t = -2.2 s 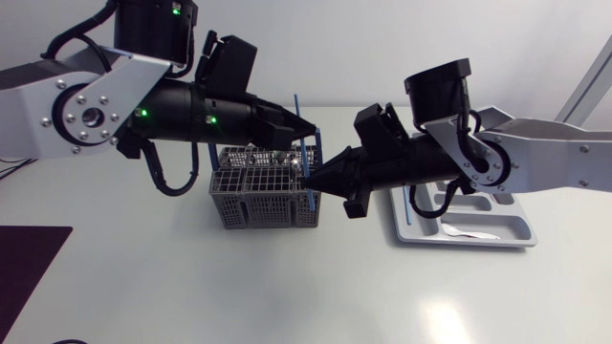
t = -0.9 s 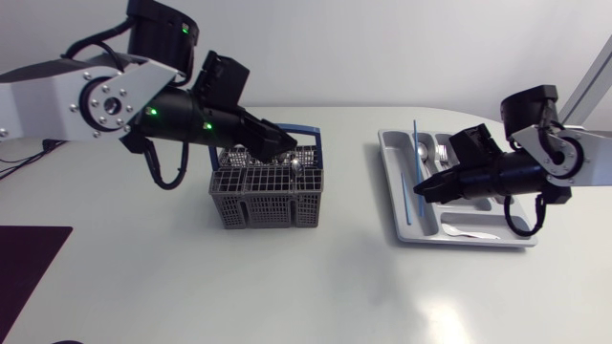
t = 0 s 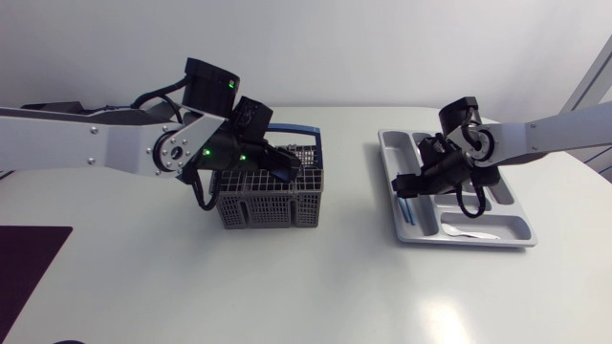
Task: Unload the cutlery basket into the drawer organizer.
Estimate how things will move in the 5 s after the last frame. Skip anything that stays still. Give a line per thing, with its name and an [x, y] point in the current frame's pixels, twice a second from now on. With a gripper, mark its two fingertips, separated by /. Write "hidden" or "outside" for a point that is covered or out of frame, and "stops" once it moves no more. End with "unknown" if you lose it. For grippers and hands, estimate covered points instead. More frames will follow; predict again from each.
small metal spoon: [295, 179] [295, 179] [295, 179] hidden hidden [287, 174] [281, 153] [294, 154] [318, 186] [332, 211] [336, 220]
robot's left gripper: [276, 158]/[306, 174] [283, 168]/[311, 181] [288, 168]/[310, 178] [300, 171]/[308, 175] [298, 171]/[304, 174] [292, 167]/[297, 169] [284, 136]/[289, 139] [289, 143]/[294, 146] [321, 184]/[324, 189] [336, 214]/[338, 221] [340, 217]/[342, 223]
robot's right gripper: [398, 197]/[420, 195] [395, 192]/[427, 189] [393, 193]/[426, 189] [393, 191]/[427, 187] [391, 193]/[424, 189] [388, 191]/[422, 186] [377, 179]/[410, 166] [361, 190]/[386, 162] [348, 238]/[357, 193] [337, 250]/[340, 206] [332, 245]/[333, 227]

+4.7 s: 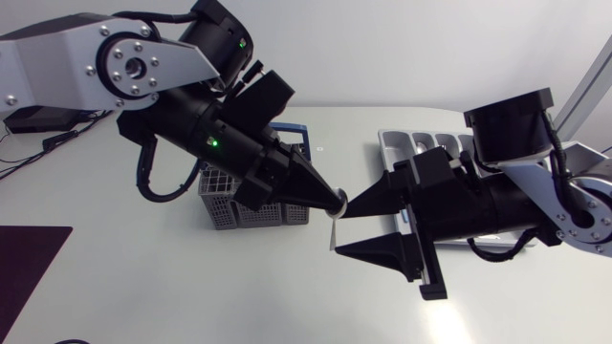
small metal spoon: [336, 217] [337, 222] [337, 224] [353, 226] [423, 204] [466, 213] [470, 227] [466, 233] stops
robot's left gripper: [339, 216]/[341, 223] [341, 219]/[343, 225] [343, 218]/[345, 224] [329, 179]/[338, 200] [280, 157]/[298, 180] [258, 184]/[279, 209] [238, 186]/[260, 211] [208, 189]/[231, 213] [190, 214]/[213, 237] [208, 176]/[224, 188] [223, 183]/[229, 187]
robot's right gripper: [333, 253]/[334, 216] [333, 240]/[333, 232] [333, 236]/[333, 236] [343, 239]/[343, 239] [422, 214]/[422, 214] [479, 217]/[479, 217] [486, 221]/[486, 221] [474, 239]/[485, 208] [383, 181]/[405, 152] [318, 158]/[320, 156] [300, 163]/[300, 163]

